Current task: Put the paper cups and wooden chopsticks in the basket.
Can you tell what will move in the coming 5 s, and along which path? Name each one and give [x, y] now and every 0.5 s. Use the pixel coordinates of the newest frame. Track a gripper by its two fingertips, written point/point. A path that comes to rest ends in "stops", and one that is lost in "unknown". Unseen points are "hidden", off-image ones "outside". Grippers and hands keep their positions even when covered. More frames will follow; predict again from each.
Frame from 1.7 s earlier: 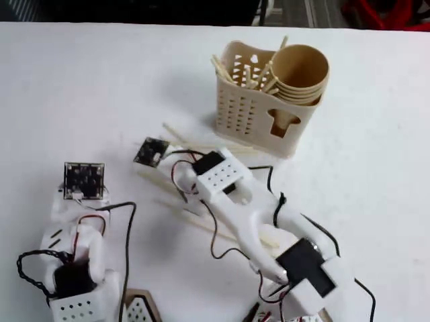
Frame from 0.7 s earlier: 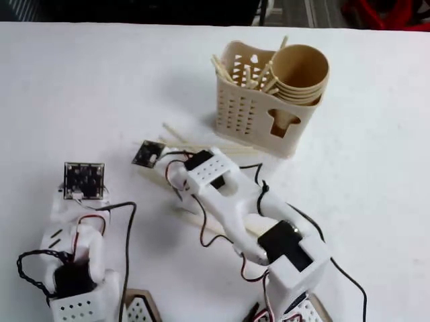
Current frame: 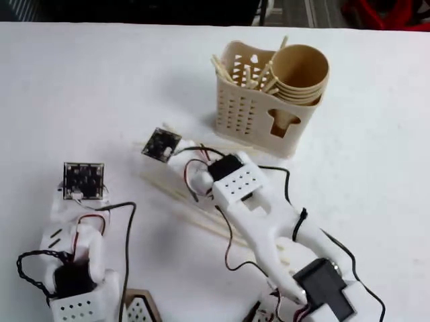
wooden chopstick: [230, 225] [229, 225] [226, 219] [221, 212] [210, 192] [212, 135] [223, 62] [242, 55] [246, 78] [242, 90] [241, 92]
wooden chopstick: [203, 155] [203, 155] [203, 155] [203, 160] [203, 165] stops
wooden chopstick: [192, 205] [192, 205] [191, 204] [190, 203] [189, 196] stops
left gripper: [79, 176]/[93, 176] [79, 176]/[93, 176] [79, 176]/[93, 176] [79, 176]/[93, 176] [79, 176]/[93, 176] [79, 176]/[93, 176] [79, 176]/[93, 176] [79, 176]/[93, 176] [79, 176]/[93, 176] [80, 174]/[93, 175] [111, 172]/[119, 175]
right gripper: [199, 203]/[210, 187] [193, 218]/[210, 193] [189, 215]/[205, 188] [191, 203]/[200, 188] [198, 188]/[203, 181] [202, 125]/[208, 120] [204, 35]/[212, 31] [234, 30]/[242, 27] [243, 40]/[264, 35] [277, 81]/[298, 77] [314, 123]/[331, 122]

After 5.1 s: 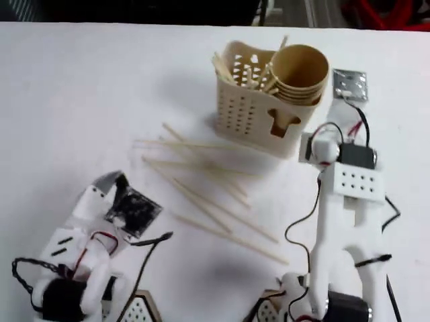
wooden chopstick: [202, 168] [202, 168] [202, 168] [202, 170] [200, 175] stops
wooden chopstick: [187, 195] [187, 195] [187, 195] [186, 201] [175, 214] [166, 197] [198, 131] [232, 77] hidden [261, 64] [258, 79]
wooden chopstick: [230, 238] [230, 238] [230, 238] [226, 233] [216, 223] [207, 197] [221, 124] [240, 49] [249, 27] [266, 46] [266, 58]
left gripper: [118, 172]/[125, 176] [185, 189]/[187, 208] [204, 197]/[204, 228] [217, 208]/[216, 236] [217, 217]/[216, 226] [209, 193]/[210, 199] [214, 127]/[218, 133] [231, 48]/[239, 52] [252, 7]/[261, 12] [264, 23]/[276, 30] [231, 30]/[259, 42]
right gripper: [321, 131]/[337, 131] [359, 144]/[373, 149] [371, 147]/[383, 153] [378, 149]/[390, 156] [378, 149]/[390, 156] [378, 149]/[390, 156] [378, 149]/[390, 156] [378, 149]/[390, 156] [378, 149]/[390, 156] [378, 149]/[390, 156] [368, 149]/[380, 155]

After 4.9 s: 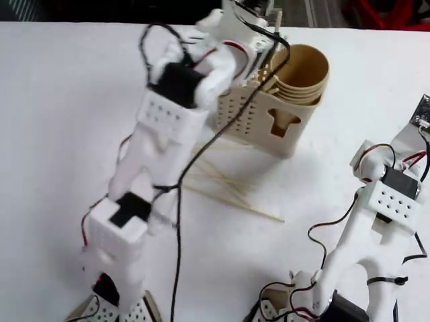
wooden chopstick: [193, 147] [193, 147] [193, 147] [193, 147] [193, 147] [193, 147] [195, 148] [193, 151] [186, 156] [179, 160] [191, 136]
wooden chopstick: [205, 160] [205, 160] [205, 160] [205, 160] [205, 160] hidden hidden [204, 167] [201, 175] [198, 183] [197, 187]
wooden chopstick: [204, 172] [204, 172] [204, 172] [204, 172] [204, 172] hidden [204, 173] [203, 176] [201, 182] [199, 189] [198, 191]
wooden chopstick: [200, 178] [200, 178] [200, 178] [200, 178] [200, 178] [200, 178] [200, 178] [199, 180] [199, 186] [198, 192] [198, 195]
wooden chopstick: [259, 77] [255, 86] [252, 95] [250, 101] [250, 101] [250, 101] [250, 101] [250, 101] [250, 101] [250, 101] hidden
wooden chopstick: [267, 57] [261, 63] [254, 69] [251, 72] [251, 72] [251, 72] [251, 72] [251, 72] [251, 72] [251, 72] hidden
left gripper: [245, 23]/[274, 37] [175, 54]/[197, 62] [104, 85]/[119, 87] [63, 124]/[73, 122] [69, 162]/[76, 161] [71, 175]/[80, 175] stops
right gripper: [378, 149]/[390, 156] [330, 150]/[342, 152] [282, 152]/[294, 148] [236, 164]/[248, 155] [207, 184]/[220, 166] [195, 185]/[212, 158] [182, 177]/[200, 149] [180, 172]/[195, 150] [177, 169]/[188, 153] [174, 166]/[181, 156] [187, 132]/[193, 126]

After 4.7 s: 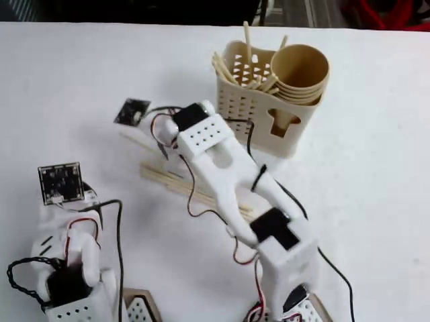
wooden chopstick: [176, 162] [201, 118] [227, 74] [243, 53] [246, 67] [247, 72] stops
wooden chopstick: [197, 187] [197, 187] [197, 187] [197, 187] [197, 187] [197, 187] [197, 187] [197, 188] [197, 189] [198, 185] [205, 152]
wooden chopstick: [198, 191] [198, 191] [198, 191] [198, 191] [198, 191] [198, 191] [198, 191] [197, 192] [197, 193] [196, 198] [196, 203]
right gripper: [173, 165]/[179, 158] [196, 111]/[202, 105] [219, 56]/[226, 52] [232, 29]/[245, 24] [230, 42]/[255, 33] [210, 95]/[235, 80] [178, 176]/[195, 153] [176, 188]/[190, 166] [176, 196]/[187, 177] [181, 184]/[186, 176] [190, 145]/[196, 139]

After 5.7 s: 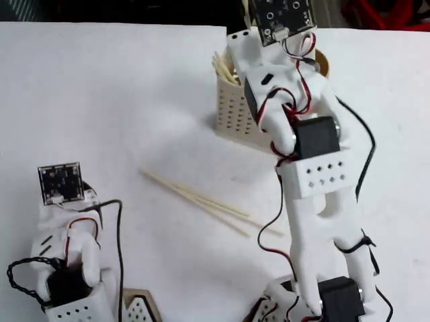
wooden chopstick: [254, 44] [247, 44] [247, 62] [248, 72] stops
wooden chopstick: [196, 203] [196, 203] [196, 203] [196, 203] [196, 203] [196, 203] [196, 203] [195, 204] [194, 203] [186, 188] [187, 159]
wooden chopstick: [196, 194] [196, 194] [196, 194] [196, 194] [196, 194] [196, 194] [196, 194] [194, 196] [189, 203] [186, 207] [185, 209]
wooden chopstick: [227, 209] [227, 209] [227, 209] [227, 209] [227, 209] [227, 209] [227, 209] [224, 207] [216, 201] [205, 182] [201, 152]
left gripper: [69, 176]/[78, 176] [73, 176]/[82, 176] [73, 176]/[82, 176] [88, 176]/[97, 178] [128, 176]/[136, 183] [169, 178]/[175, 191] [197, 182]/[198, 208] [211, 187]/[210, 215] [214, 197]/[214, 206] [205, 181]/[206, 187] [201, 150]/[204, 156]
right gripper: [247, 17]/[257, 15] [236, 15]/[255, 12] [266, 64]/[281, 62] [292, 106]/[304, 104] [313, 134]/[324, 135] [334, 157]/[343, 160] [344, 158]/[353, 161] [349, 159]/[357, 162] stops

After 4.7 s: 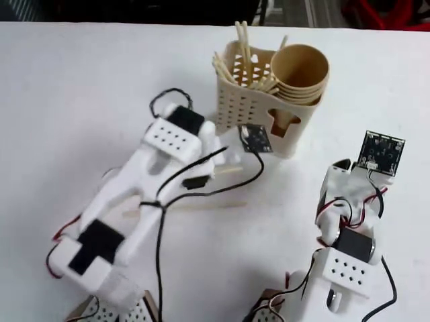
wooden chopstick: [180, 178] [191, 146] [214, 105] [239, 64] [246, 50] [261, 50] [263, 61] [247, 85] [242, 90] stops
wooden chopstick: [198, 169] [202, 140] [220, 103] [245, 62] [251, 45] [261, 44] [260, 60] [243, 151] [239, 177] [239, 182] [239, 182]
left gripper: [198, 169]/[200, 176] [204, 137]/[207, 143] [220, 98]/[225, 103] [243, 55]/[250, 60] [255, 29]/[266, 34] [269, 14]/[284, 19] [259, 28]/[279, 39] [226, 41]/[263, 64] [207, 91]/[238, 116] [197, 142]/[216, 169] [203, 164]/[213, 193]

